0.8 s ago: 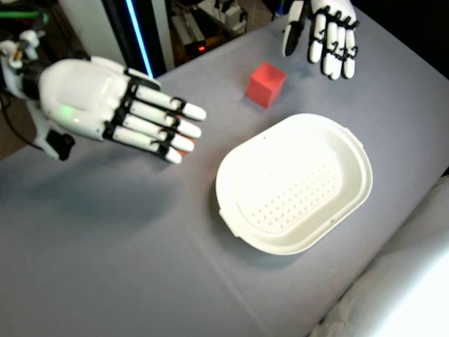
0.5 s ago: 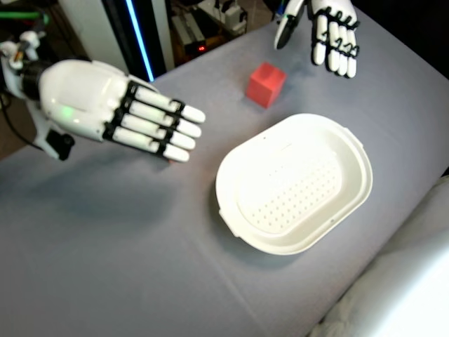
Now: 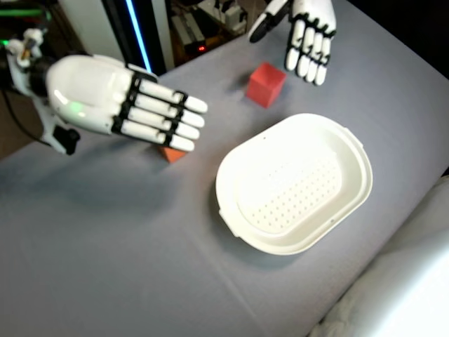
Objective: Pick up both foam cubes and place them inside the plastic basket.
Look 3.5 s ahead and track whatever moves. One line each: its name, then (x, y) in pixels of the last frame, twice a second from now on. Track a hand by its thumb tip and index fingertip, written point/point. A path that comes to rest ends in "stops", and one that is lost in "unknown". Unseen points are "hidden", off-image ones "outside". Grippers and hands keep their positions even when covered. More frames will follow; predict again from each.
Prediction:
red foam cube: (266, 85) (266, 85) (287, 99) (308, 113) (321, 131) (311, 148) stops
orange foam cube: (173, 137) (173, 137) (201, 143) (229, 149) (258, 161) (263, 179) stops
left robot hand: (157, 80)/(206, 107) (156, 110)/(203, 140) (184, 122)/(231, 150) (213, 133)/(258, 161) (246, 143)/(281, 181) (251, 111)/(306, 159) (203, 73)/(257, 92) outside
right robot hand: (251, 40)/(290, 69) (243, 62)/(272, 97) (266, 82)/(291, 112) (289, 102)/(310, 127) (303, 122)/(326, 150) (297, 97)/(363, 128) (319, 54)/(382, 44) outside

